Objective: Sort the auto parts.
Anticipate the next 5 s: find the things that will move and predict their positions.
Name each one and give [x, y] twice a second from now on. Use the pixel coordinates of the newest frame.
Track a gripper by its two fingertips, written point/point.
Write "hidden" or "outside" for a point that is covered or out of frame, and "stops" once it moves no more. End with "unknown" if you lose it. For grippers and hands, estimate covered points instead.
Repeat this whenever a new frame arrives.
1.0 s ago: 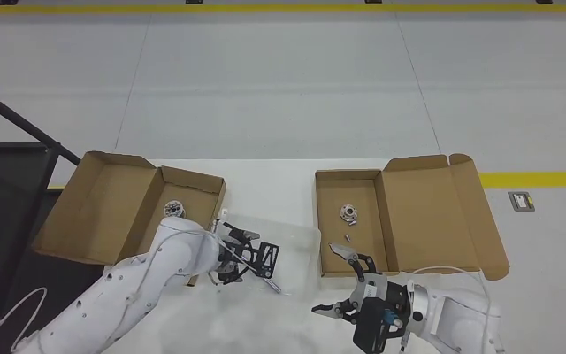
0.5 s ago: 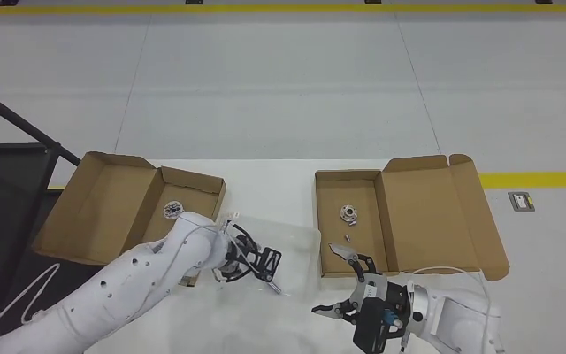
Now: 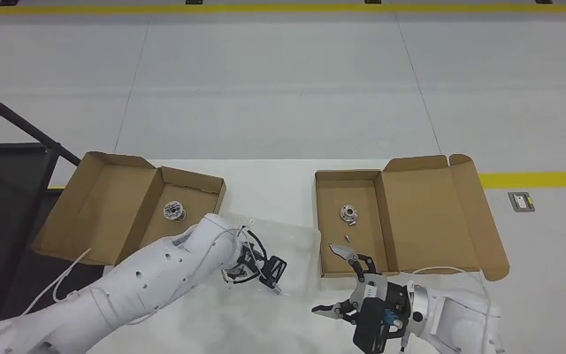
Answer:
metal rod: [252, 267] [252, 265] [253, 263] [253, 257] [256, 251] [242, 237] [216, 226] [188, 218] [171, 216] [171, 224] [173, 235]
robot's left gripper: [258, 251]/[243, 278] [260, 255]/[248, 275] [258, 261]/[253, 268] [259, 256]/[258, 258] [263, 250]/[261, 252] [246, 234]/[246, 237] [215, 219]/[216, 221] [204, 205]/[206, 208] [180, 203]/[183, 205] [178, 217]/[180, 219] [176, 234]/[178, 235]

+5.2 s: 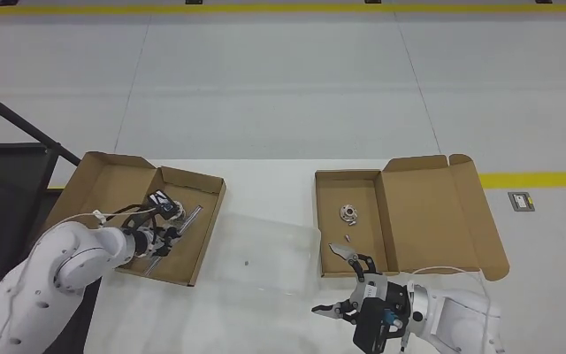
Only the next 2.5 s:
robot's left gripper: [177, 236]/[179, 237] [182, 233]/[183, 234] [181, 233]/[182, 235] [183, 233]/[188, 237] [184, 224]/[193, 234] [186, 222]/[199, 238]

